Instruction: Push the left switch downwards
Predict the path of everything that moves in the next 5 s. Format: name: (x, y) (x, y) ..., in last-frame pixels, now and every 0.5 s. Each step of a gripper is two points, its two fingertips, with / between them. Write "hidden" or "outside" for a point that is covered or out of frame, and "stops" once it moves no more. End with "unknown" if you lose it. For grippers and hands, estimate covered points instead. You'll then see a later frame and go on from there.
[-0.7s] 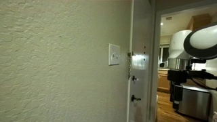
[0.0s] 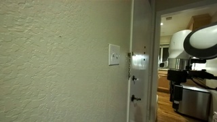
black robot gripper: (175, 109)/(172, 101) (170, 106)/(166, 98) (157, 100)/(157, 94) (143, 93)/(148, 89) (136, 89)/(143, 86) (134, 89)/(141, 85) (130, 83)/(136, 80) (124, 73)/(130, 72) (120, 61)/(123, 61) (118, 56)/(120, 57) (116, 52)/(117, 53)

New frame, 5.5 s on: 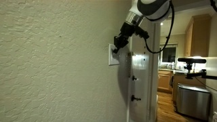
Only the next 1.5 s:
black robot gripper: (114, 53)/(116, 53) (115, 56)/(116, 56) (118, 60)/(120, 61) (127, 77)/(128, 77)

